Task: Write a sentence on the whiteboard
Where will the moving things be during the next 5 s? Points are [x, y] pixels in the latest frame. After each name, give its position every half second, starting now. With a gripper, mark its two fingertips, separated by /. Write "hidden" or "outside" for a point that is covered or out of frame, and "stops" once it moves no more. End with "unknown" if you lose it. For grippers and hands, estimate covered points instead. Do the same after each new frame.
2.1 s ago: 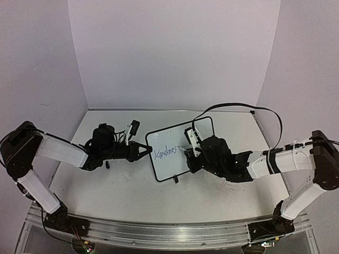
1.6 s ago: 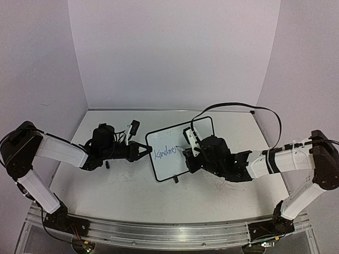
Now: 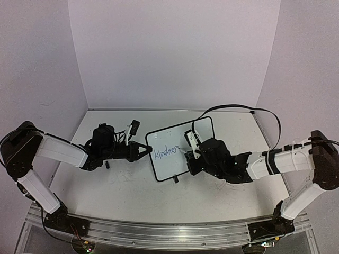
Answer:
whiteboard marker: [186, 154] [186, 155] [185, 156] [192, 151] [194, 149] [191, 151] stops
right gripper: [184, 155]/[187, 151] [184, 156]/[186, 153] [183, 156]/[186, 153] [190, 151]/[193, 148] [192, 150]/[194, 147] [189, 153]/[192, 149] stops

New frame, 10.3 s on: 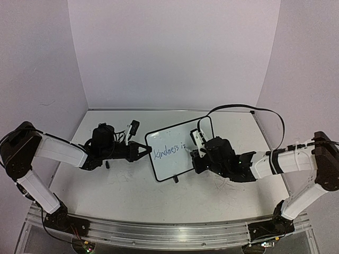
whiteboard marker: [192, 153] [196, 150] [197, 148] [198, 148] [198, 148] [197, 148] [196, 149] [196, 149] [196, 150] [197, 151] [199, 151]
right gripper: [190, 153]/[193, 150] [193, 151]/[196, 147] [195, 149]/[198, 146] [196, 149]/[199, 146] [196, 149]/[199, 146] [195, 149]/[198, 146] [194, 149]/[197, 146] [194, 150]/[197, 147] [194, 151]/[197, 148] [195, 152]/[198, 148] [197, 152]/[199, 149]

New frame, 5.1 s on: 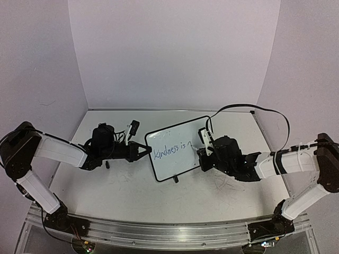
whiteboard marker: [199, 151] [199, 148] [199, 146] [200, 147] [201, 147] [204, 142] [204, 145] [204, 147] [203, 148] [203, 146] [202, 144]
right gripper: [197, 152]/[200, 149] [197, 149]/[200, 146] [197, 147]/[200, 144] [198, 148]/[200, 145] [199, 148]/[202, 145] [202, 143]/[205, 140] [202, 146]/[204, 143] [201, 148]/[204, 144] [201, 148]/[203, 145] [200, 147]/[203, 144] [200, 145]/[203, 142]

